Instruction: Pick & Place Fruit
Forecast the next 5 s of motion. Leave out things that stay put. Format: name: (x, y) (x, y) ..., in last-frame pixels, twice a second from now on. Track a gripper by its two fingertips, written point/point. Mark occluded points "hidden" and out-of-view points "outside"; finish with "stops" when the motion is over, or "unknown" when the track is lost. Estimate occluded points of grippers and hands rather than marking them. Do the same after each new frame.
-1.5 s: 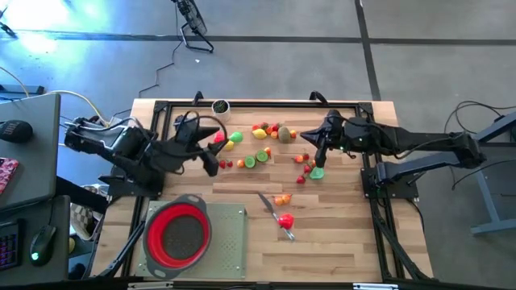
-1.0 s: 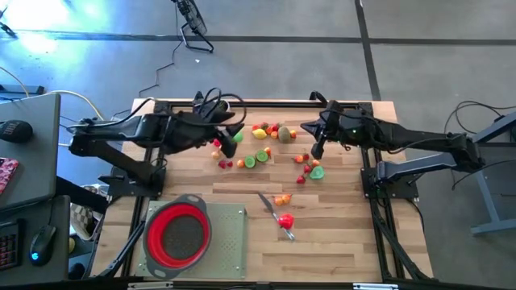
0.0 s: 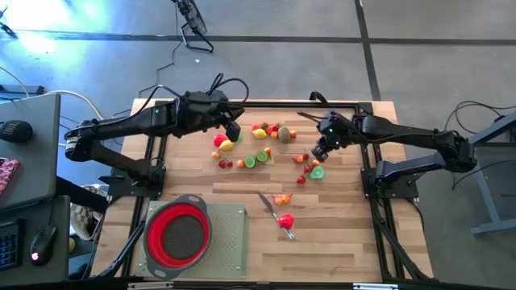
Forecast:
green toy lime: (317, 172) (317, 172) (317, 172) (317, 172) (317, 172) hidden hidden hidden hidden hidden (293, 103)
robot's left gripper: (243, 108)/(244, 109) (244, 109)/(245, 110) (238, 113)/(239, 115) (236, 116)/(237, 117) (236, 116)/(237, 117) (236, 116)/(237, 117) (236, 116)/(237, 117) (237, 113)/(238, 114) (239, 106)/(239, 107) (236, 96)/(237, 97) (242, 95)/(242, 97)
robot's right gripper: (318, 144)/(318, 144) (324, 165)/(326, 159) (319, 179)/(318, 164) (320, 182)/(320, 168) (316, 183)/(316, 169) (317, 178)/(317, 173) (316, 176)/(316, 175) (315, 174)/(315, 172) (302, 151)/(302, 149) (289, 119)/(289, 117) (293, 100)/(294, 97)

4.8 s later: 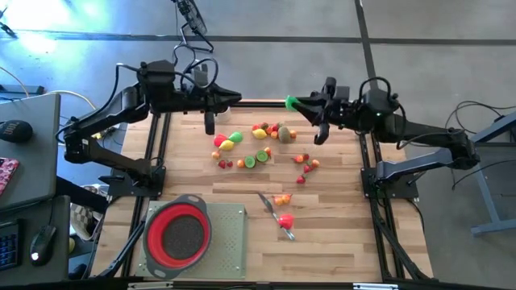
green toy lime: (292, 103) (294, 102) (295, 101) (297, 101) (299, 102) (300, 104) (293, 108) (288, 113) (282, 116) stops
robot's left gripper: (241, 95)/(241, 97) (249, 96)/(250, 98) (259, 89)/(262, 104) (263, 95)/(264, 110) (271, 104)/(270, 120) (287, 110)/(284, 126) (287, 111)/(284, 128) stops
robot's right gripper: (292, 103)/(292, 101) (293, 101)/(293, 99) (293, 102)/(294, 100) (297, 102)/(297, 100) (305, 97)/(305, 95) (302, 106)/(302, 103) (293, 111)/(292, 109) (291, 112)/(290, 110) (280, 119)/(280, 116) stops

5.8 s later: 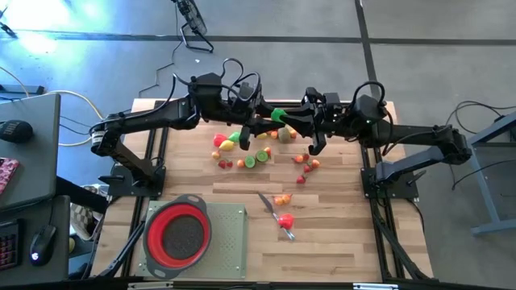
green toy lime: (279, 116) (279, 117) (279, 117) (271, 116) (254, 118) (228, 143) (202, 189) (176, 205) (181, 226) (189, 238) (189, 238)
robot's left gripper: (286, 117)/(284, 125) (286, 117)/(284, 125) (286, 117)/(285, 125) (278, 118)/(277, 124) (260, 120)/(259, 125) (234, 149)/(232, 152) (200, 197)/(201, 201) (164, 214)/(167, 219) (167, 216)/(171, 224) (164, 222)/(166, 227) (188, 216)/(188, 220)
robot's right gripper: (279, 118)/(279, 116) (279, 119)/(279, 115) (283, 125)/(280, 110) (311, 114)/(310, 98) (310, 108)/(312, 100) (298, 109)/(300, 104) (292, 113)/(294, 109) stops

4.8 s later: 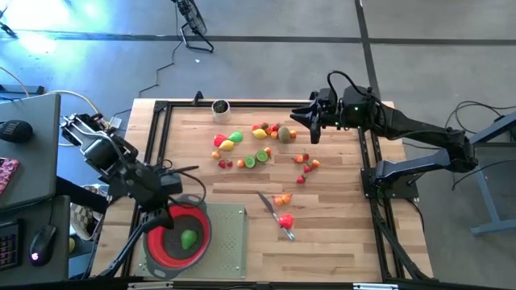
robot's left gripper: (173, 224)/(174, 228) (207, 198)/(206, 201) (226, 160)/(225, 163) (235, 121)/(236, 124) (250, 114)/(251, 117) (247, 106)/(249, 110) stops
robot's right gripper: (290, 116)/(291, 112) (290, 116)/(291, 112) (290, 117)/(292, 113) (291, 118)/(292, 113) (296, 124)/(298, 119) (303, 129)/(306, 127) (304, 143)/(308, 141) (304, 152)/(308, 149) stops

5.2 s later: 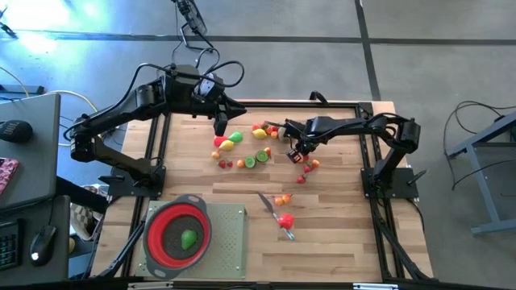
small red strawberry: (306, 156) (306, 155) hidden (290, 118) (287, 116) (284, 116) (284, 122) stops
robot's left gripper: (245, 107)/(246, 110) (244, 107)/(246, 110) (243, 106)/(244, 109) (242, 105)/(244, 108) (243, 105)/(244, 108) (256, 103)/(259, 112) (277, 117)/(276, 129) (286, 120)/(285, 132) (291, 123)/(289, 136) stops
robot's right gripper: (304, 149)/(305, 148) (305, 147)/(305, 147) (298, 136)/(298, 136) (293, 112)/(293, 112) (290, 108)/(290, 107) (290, 111)/(290, 111) (290, 118)/(290, 117) stops

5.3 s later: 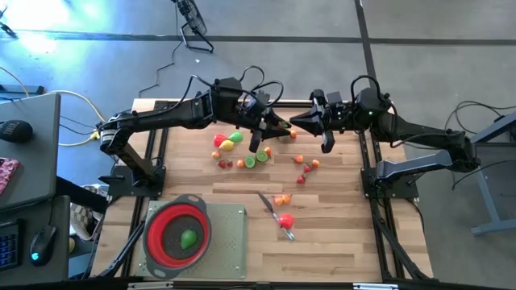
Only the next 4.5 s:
small red strawberry: (285, 124) (285, 125) (270, 127) (254, 135) hidden hidden hidden (173, 242) stops
robot's left gripper: (290, 127)/(290, 132) (290, 128)/(290, 133) (279, 126)/(278, 131) (241, 163)/(240, 166) (187, 227)/(188, 231) (170, 224)/(172, 229) (162, 223)/(166, 233) (178, 229)/(179, 233) (221, 200)/(221, 200) (243, 166)/(243, 166)
robot's right gripper: (290, 121)/(290, 121) (291, 127)/(289, 116) (313, 133)/(308, 118) (311, 136)/(307, 123) (309, 131)/(306, 119) (302, 129)/(300, 118) (296, 131)/(295, 120) (301, 132)/(299, 120) (302, 135)/(300, 123) (302, 140)/(300, 129)

